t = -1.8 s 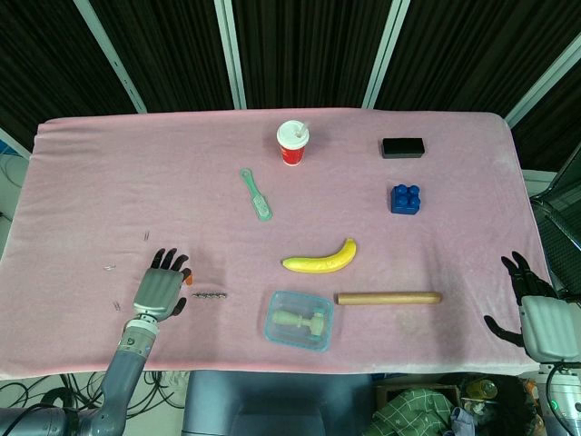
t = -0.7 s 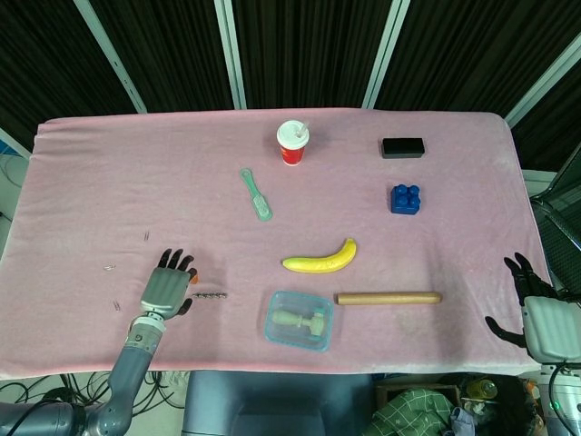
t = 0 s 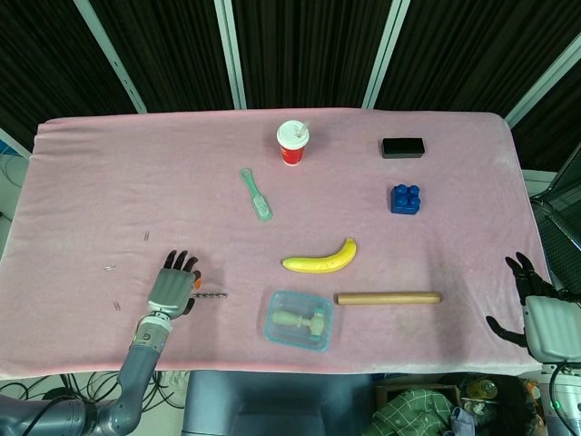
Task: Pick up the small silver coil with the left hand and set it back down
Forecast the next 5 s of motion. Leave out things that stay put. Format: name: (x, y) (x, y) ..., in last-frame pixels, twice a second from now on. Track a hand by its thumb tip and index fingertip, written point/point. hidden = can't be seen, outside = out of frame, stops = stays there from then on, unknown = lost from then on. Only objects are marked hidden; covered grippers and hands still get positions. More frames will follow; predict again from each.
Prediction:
small silver coil: (210, 295) (210, 295) (211, 295) (209, 298) (203, 286) (182, 258) (170, 263) (166, 271) (159, 278) (152, 279) (151, 278)
left robot hand: (192, 299)/(197, 288) (193, 301)/(195, 292) (196, 297)/(198, 292) (196, 297)/(198, 292) (190, 285)/(192, 281) (182, 261)/(184, 255) (169, 266)/(172, 261) (166, 274)/(169, 268) (159, 280)/(163, 274) (153, 281)/(157, 276) (153, 281)/(156, 276)

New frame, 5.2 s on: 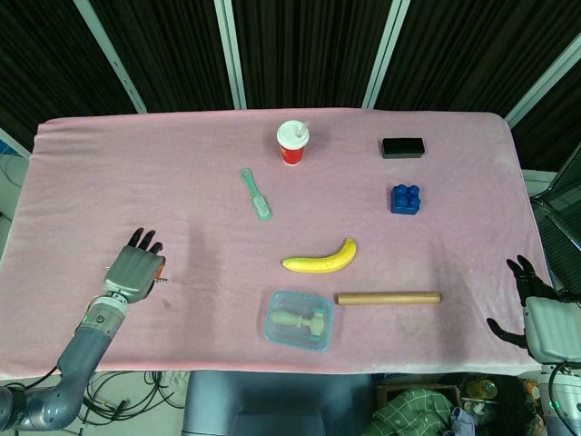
small silver coil: (153, 279) (149, 302) (154, 301) (136, 302) (117, 303) (104, 304) (99, 289) (101, 267) (101, 262) (95, 266) (97, 265)
metal paper clip: (166, 302) (166, 302) (167, 302) (148, 304) (128, 305) (114, 306) (108, 290) (109, 268) (110, 264) (103, 268) (105, 267)
metal paper clip: hidden hidden hidden hidden (116, 305) (113, 306) (109, 290) (109, 268) (110, 265) (104, 268) (106, 267)
left robot hand: (153, 282)/(157, 276) (147, 304)/(151, 300) (156, 302)/(160, 298) (135, 304)/(138, 300) (115, 306)/(117, 301) (100, 307)/(102, 302) (93, 291)/(95, 287) (96, 268)/(98, 263) (98, 263)/(99, 259) (91, 267)/(92, 263) (92, 265)/(94, 262)

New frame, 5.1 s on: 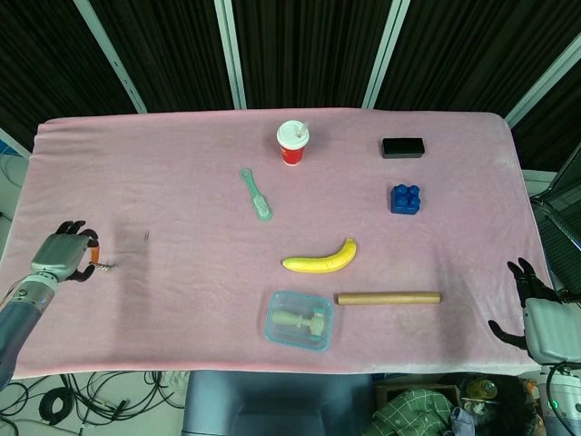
small silver coil: (97, 265) (99, 265) (99, 264) (103, 258) (116, 247) (131, 233) (125, 230) (127, 233) (133, 232) (137, 233) (140, 235)
metal paper clip: (105, 267) (107, 267) (107, 266) (111, 259) (125, 248) (140, 235) (133, 233) (134, 236) (140, 234) (143, 235) (145, 237)
metal paper clip: (106, 267) (108, 267) (108, 266) (112, 259) (126, 248) (140, 235) (134, 233) (135, 236) (141, 234) (144, 235) (146, 237)
metal paper clip: (111, 266) (112, 266) (112, 265) (114, 258) (127, 248) (142, 234) (136, 232) (137, 235) (142, 234) (145, 235) (147, 237)
left robot hand: (93, 265)/(94, 262) (94, 265)/(96, 262) (94, 264)/(96, 261) (97, 258)/(99, 254) (111, 248)/(113, 244) (127, 233)/(129, 229) (121, 231)/(123, 227) (124, 233)/(126, 229) (128, 232)/(131, 227) (135, 233)/(137, 229) (139, 235)/(141, 232)

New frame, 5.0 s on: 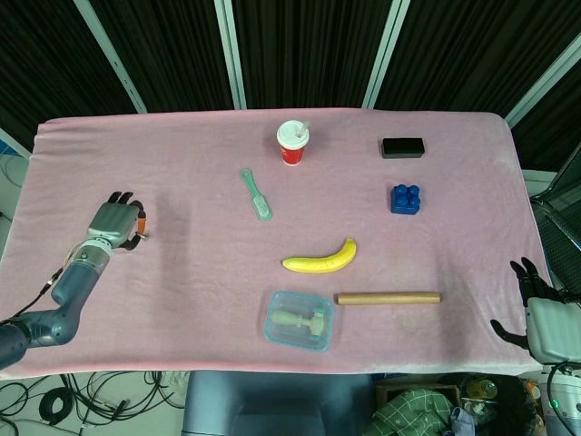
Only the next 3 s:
small silver coil: (140, 235) (142, 235) (153, 237) (178, 252) (199, 269) (204, 272) (204, 272)
metal paper clip: (145, 237) (148, 236) (160, 239) (182, 254) (207, 272) (216, 278) (216, 278)
metal paper clip: (146, 237) (149, 236) (161, 239) (183, 254) (208, 273) (218, 279) (218, 279)
metal paper clip: (147, 237) (150, 236) (161, 239) (184, 254) (210, 273) (220, 279) (220, 279)
metal paper clip: (146, 235) (149, 235) (161, 239) (184, 254) (210, 273) (220, 279) (220, 279)
left robot hand: (139, 235)/(141, 232) (139, 234)/(141, 230) (148, 235)/(149, 231) (175, 249)/(177, 245) (199, 264)/(203, 258) (170, 275)/(176, 254) (112, 286)/(118, 243)

